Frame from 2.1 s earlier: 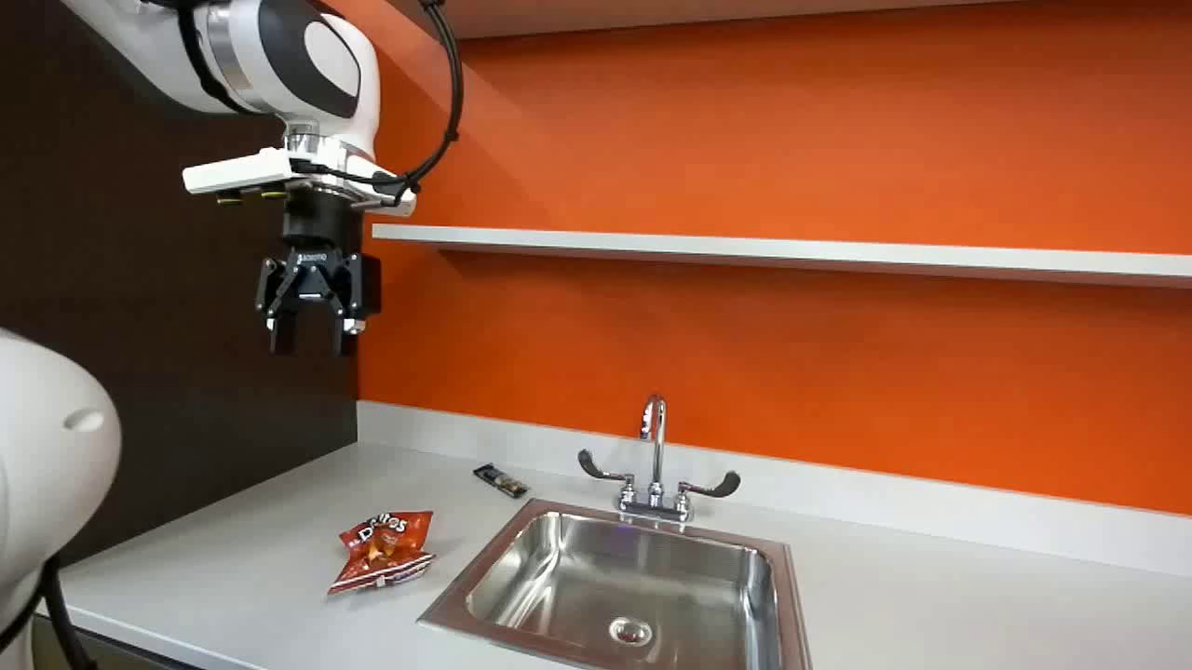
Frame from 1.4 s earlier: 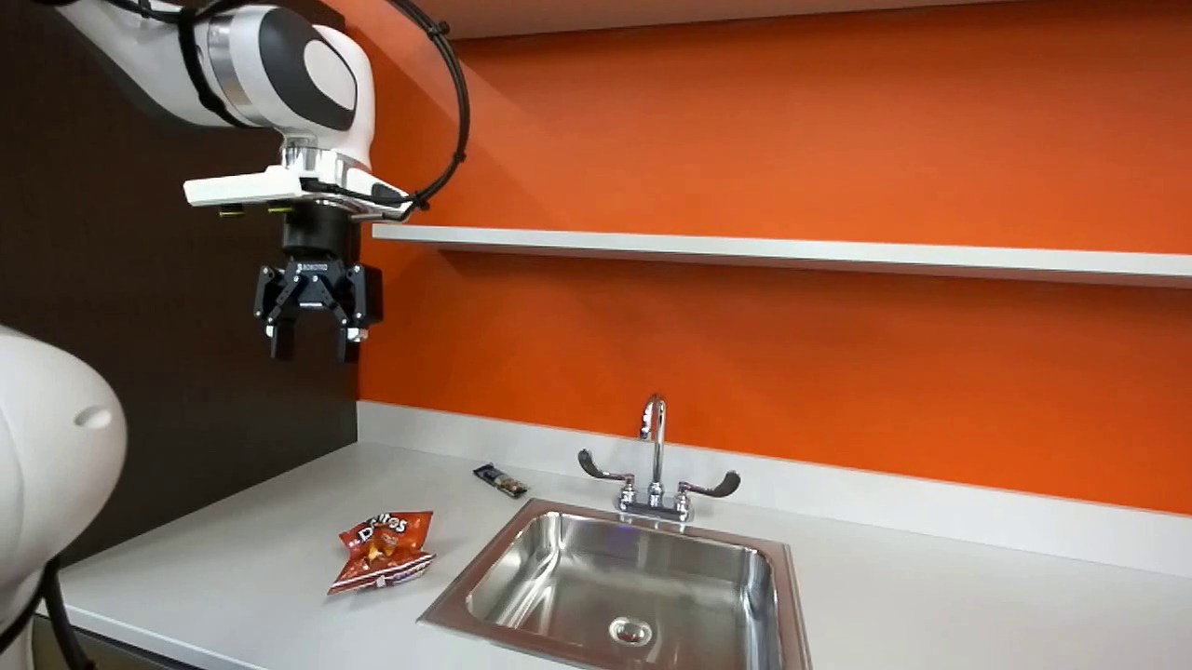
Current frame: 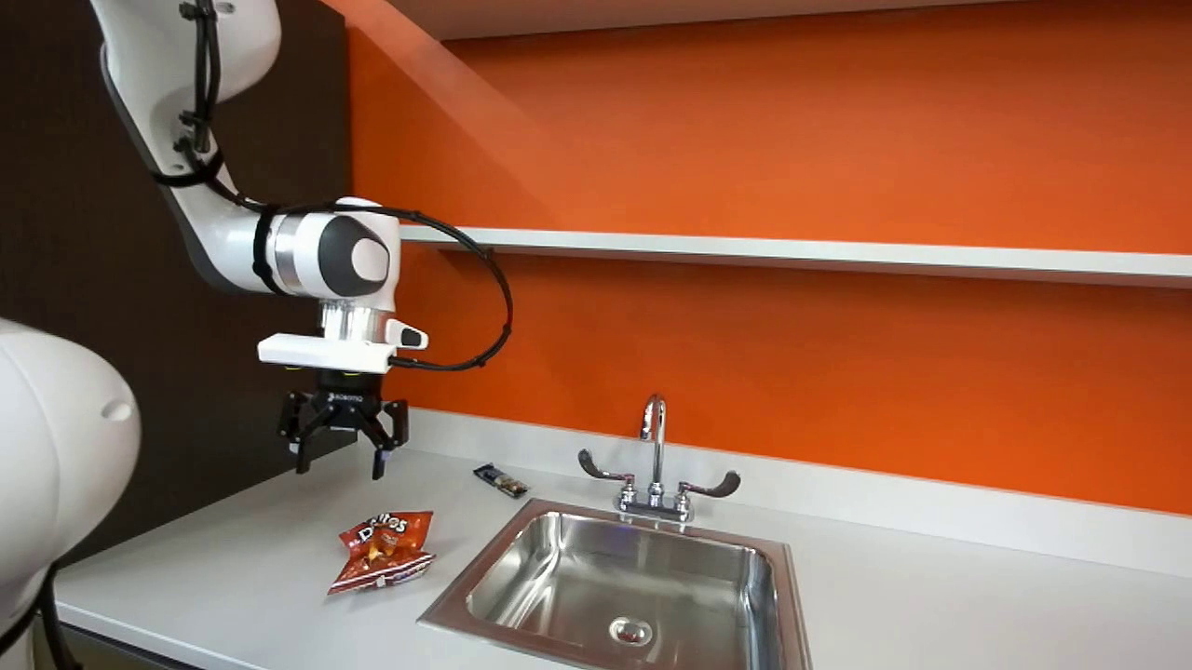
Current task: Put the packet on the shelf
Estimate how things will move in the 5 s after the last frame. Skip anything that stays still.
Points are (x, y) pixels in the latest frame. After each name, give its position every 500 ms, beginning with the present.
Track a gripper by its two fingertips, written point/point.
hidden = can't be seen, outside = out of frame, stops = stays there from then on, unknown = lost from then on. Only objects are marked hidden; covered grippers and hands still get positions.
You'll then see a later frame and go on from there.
red Doritos packet: (384, 551) (384, 551) (384, 551) (384, 551) (384, 551) (384, 551) (384, 551) (385, 551) (390, 548) (395, 529) (392, 495)
gripper: (377, 476)/(307, 472) (384, 504)/(312, 502) (382, 524)/(311, 523) (379, 538)/(309, 540) (398, 531)/(331, 538) (414, 526)/(350, 534) (418, 533)/(354, 541) (404, 545)/(371, 548) (398, 539)/(396, 539) (402, 528)/(401, 528) (400, 488)/(399, 488)

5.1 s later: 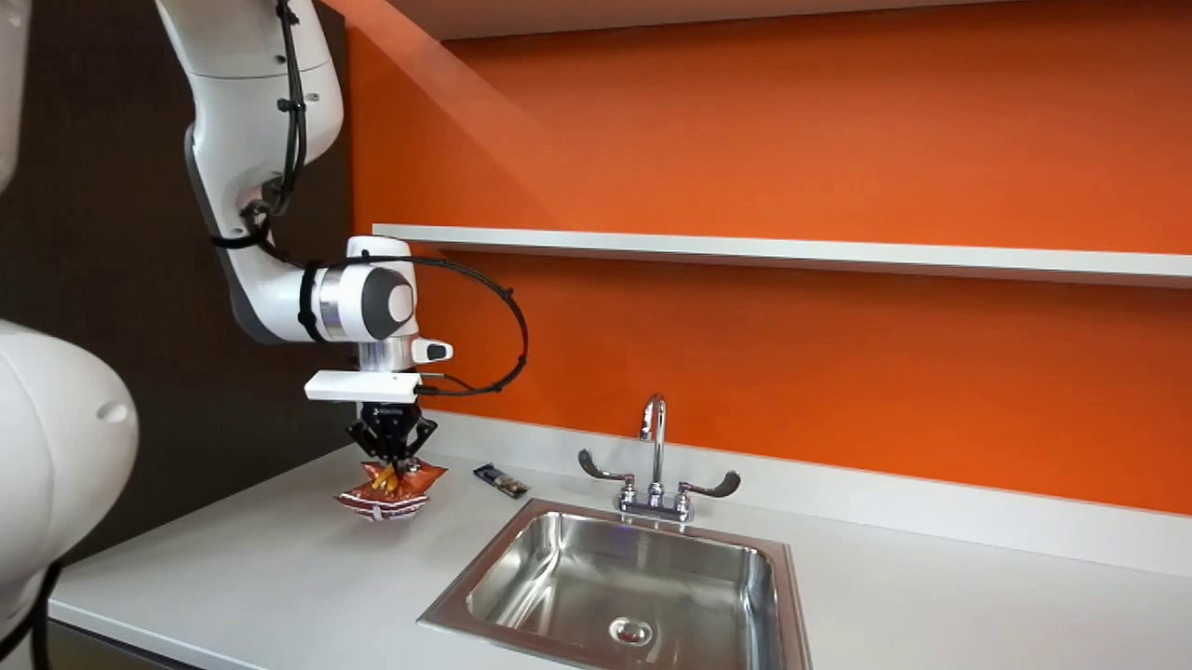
red Doritos packet: (391, 490) (371, 420) (366, 325) (381, 238) (423, 192) (465, 192) (478, 202) (475, 206) stops
gripper: (398, 482)/(397, 482) (376, 416)/(375, 416) (370, 316)/(369, 316) (378, 220)/(377, 220) (424, 183)/(423, 183) (467, 184)/(467, 184) (481, 197)/(481, 197) (477, 200)/(474, 200) (488, 193)/(465, 192) (491, 172)/(459, 171) (462, 171)/(430, 174)

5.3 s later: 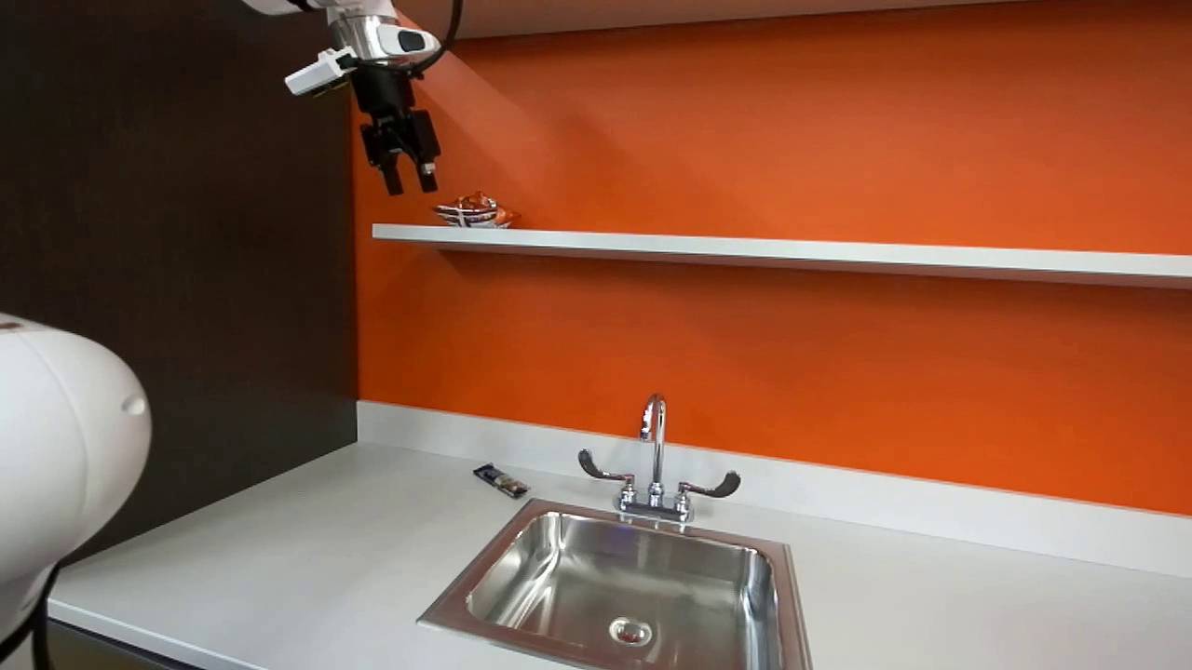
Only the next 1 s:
gripper: (434, 191)/(401, 194) (398, 256)/(348, 257) (382, 320)/(317, 319)

